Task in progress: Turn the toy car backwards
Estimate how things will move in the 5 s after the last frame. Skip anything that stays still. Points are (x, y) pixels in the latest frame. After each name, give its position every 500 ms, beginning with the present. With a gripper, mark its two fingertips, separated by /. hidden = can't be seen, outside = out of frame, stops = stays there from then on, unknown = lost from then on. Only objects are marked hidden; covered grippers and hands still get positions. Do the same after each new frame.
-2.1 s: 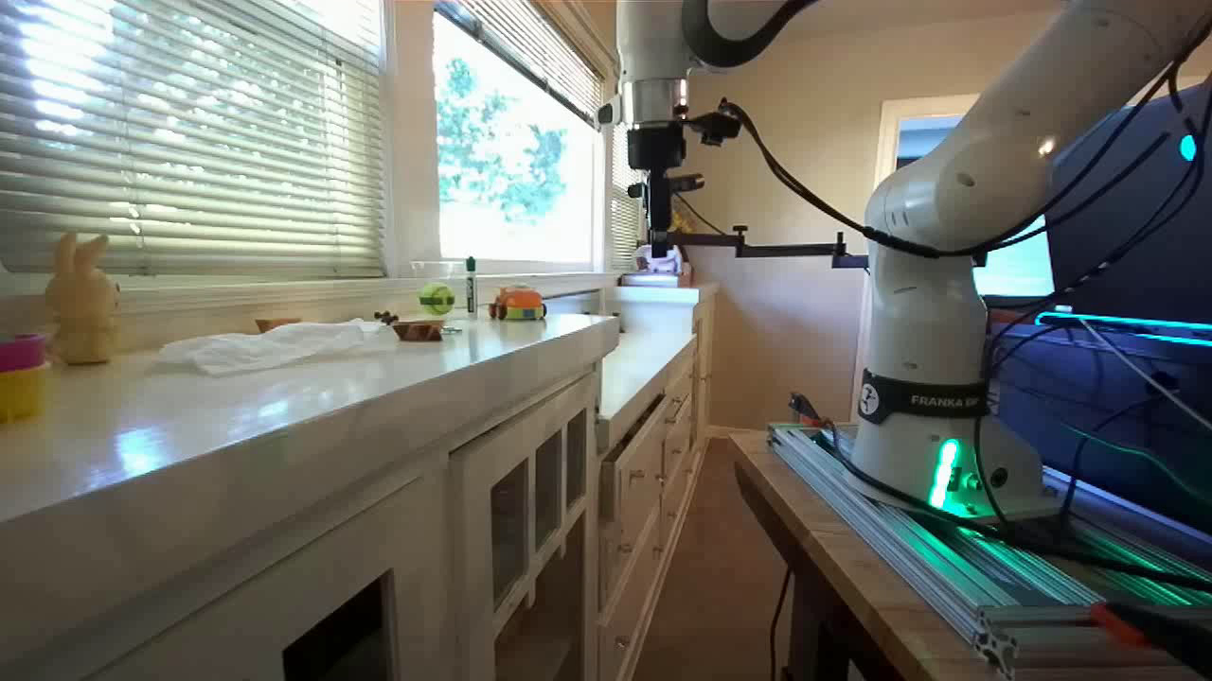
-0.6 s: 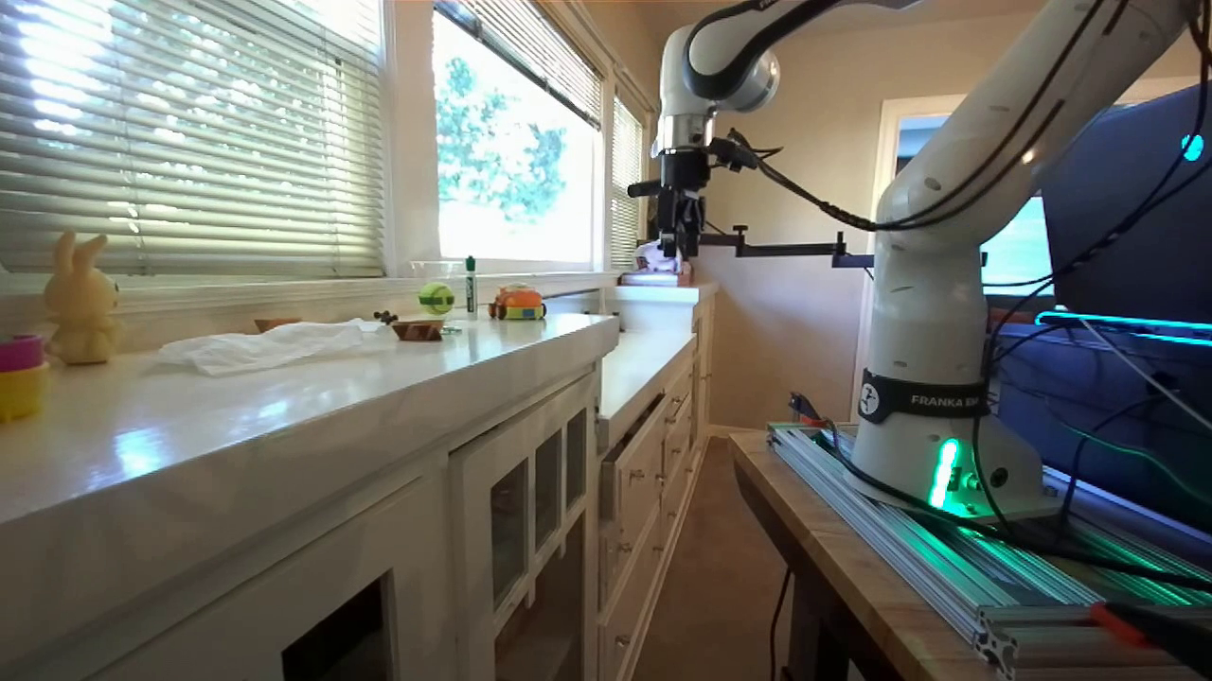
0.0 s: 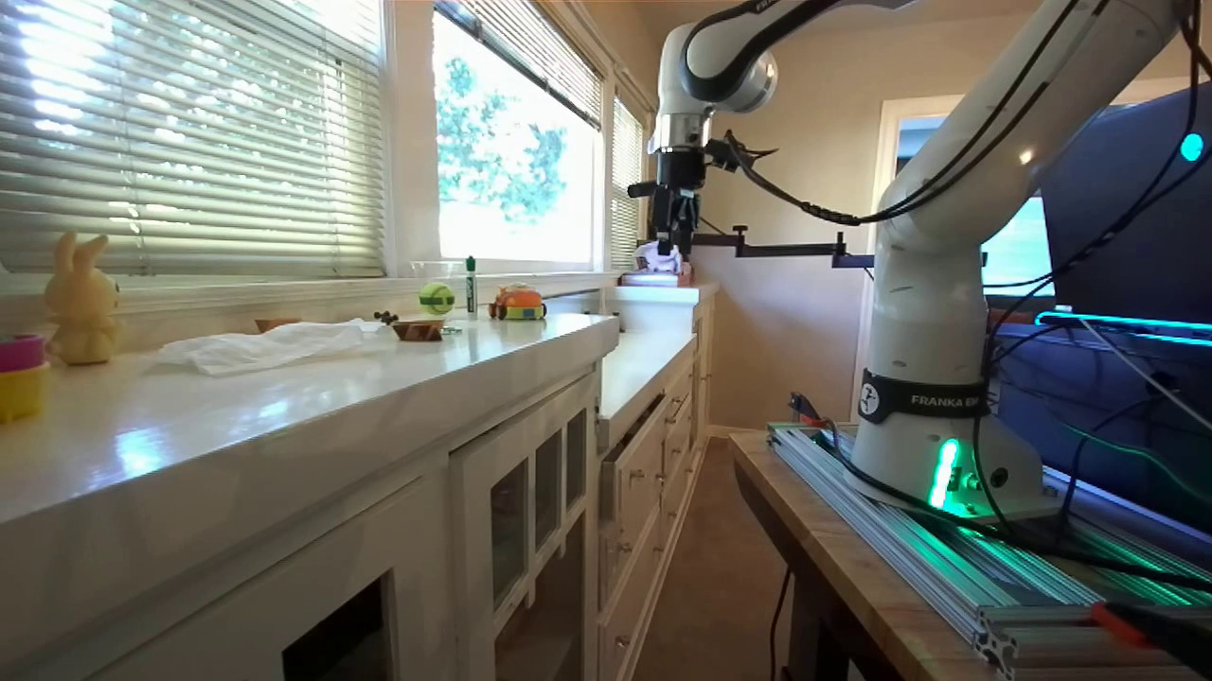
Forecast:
gripper: (683, 253)/(665, 256) (665, 246)/(646, 249) (655, 249)/(632, 247) (636, 248)/(615, 246) (621, 253)/(600, 252) (618, 251)/(595, 251) (614, 250)/(592, 249) (597, 242)/(570, 235) (582, 249)/(554, 242) (570, 250)/(542, 245) (572, 259)/(542, 254)

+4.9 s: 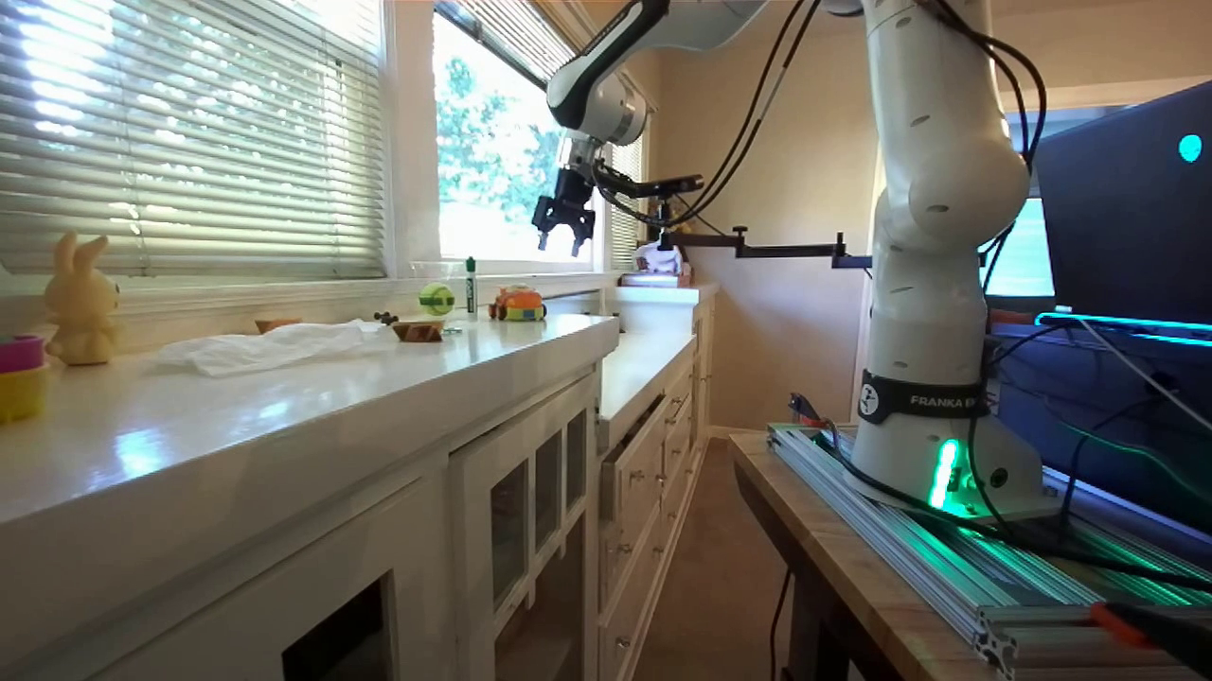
gripper: (573, 257)/(543, 252) (560, 264)/(526, 259) (540, 266)/(506, 262) (531, 281)/(496, 277) (532, 288)/(497, 285) (533, 293)/(497, 291) (533, 294)/(497, 292) (541, 290)/(505, 289) stops

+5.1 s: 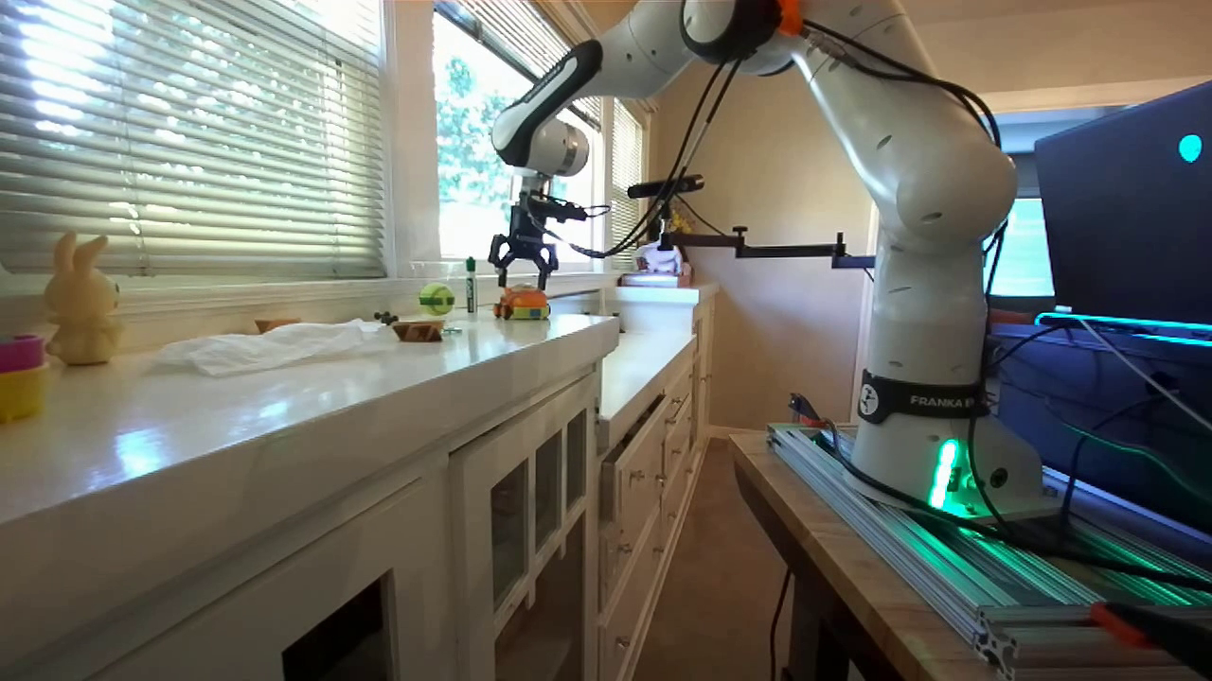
colorful toy car: (523, 303) (523, 303) (522, 301) (520, 293) (517, 284) (520, 271) (523, 258) (523, 249) (522, 246) (521, 243) (516, 238)
gripper: (540, 290)/(504, 288) (536, 295)/(500, 293) (533, 301)/(501, 300) (531, 301)/(504, 300) (525, 281)/(498, 281) (522, 257)/(499, 257) (516, 255)/(504, 254) (514, 249)/(516, 246) stops

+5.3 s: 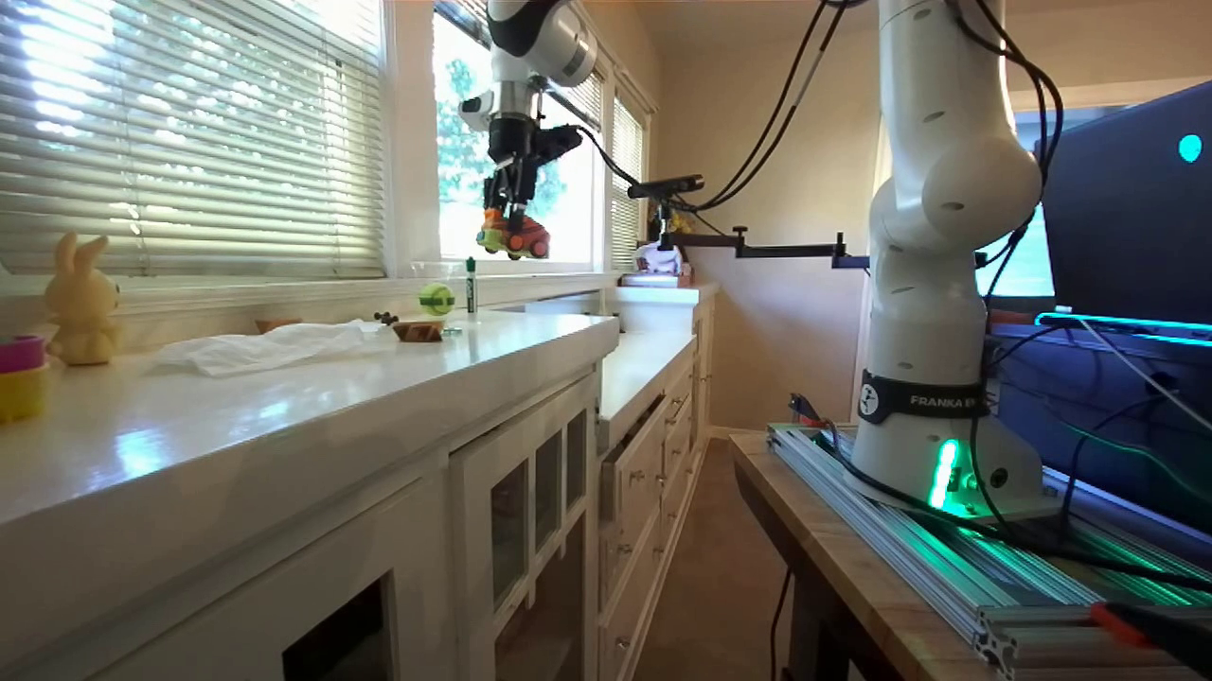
colorful toy car: (513, 235) (511, 228) (509, 242) (487, 260) (486, 271) (493, 274) (502, 273) (510, 271) (516, 270) (521, 268) (526, 267)
gripper: (498, 236)/(516, 231) (492, 230)/(520, 223) (491, 245)/(522, 240) (466, 258)/(496, 259) (464, 270)/(497, 271) (473, 273)/(507, 272) (475, 274)/(509, 273) (481, 273)/(521, 270) (523, 271)/(560, 262) (543, 268)/(570, 253) (517, 268)/(545, 256)

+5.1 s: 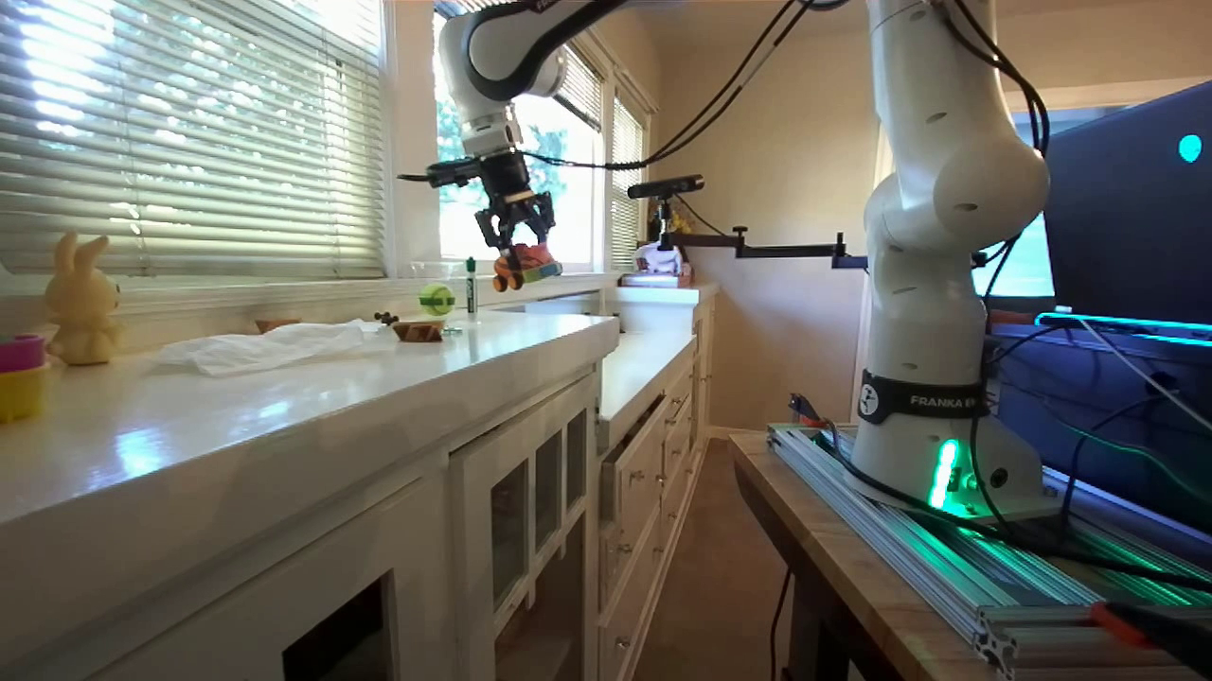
colorful toy car: (526, 267) (515, 271) (502, 280) (489, 296) (483, 306) (490, 306) (515, 301) (531, 295) (535, 298) stops
gripper: (517, 269)/(545, 257) (514, 274)/(541, 262) (497, 280)/(524, 269) (485, 295)/(511, 285) (479, 309)/(505, 298) (486, 309)/(512, 299) (507, 307)/(535, 298) (522, 297)/(552, 290) stops

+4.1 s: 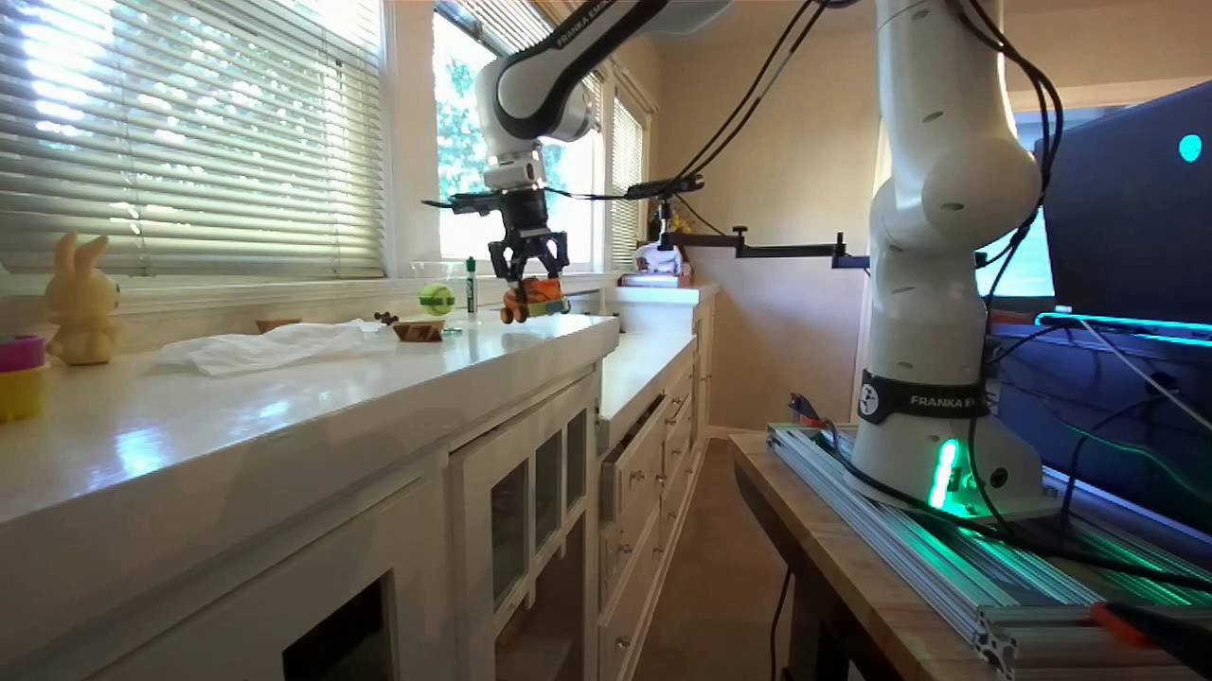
gripper: (524, 303)/(555, 295) (525, 308)/(556, 299) (520, 303)/(558, 293) (519, 298)/(561, 286) (519, 298)/(561, 286) (513, 273)/(559, 261) (513, 264)/(561, 252) (490, 259)/(544, 249) (440, 246)/(497, 238) (433, 251)/(485, 240) (421, 251)/(456, 243)

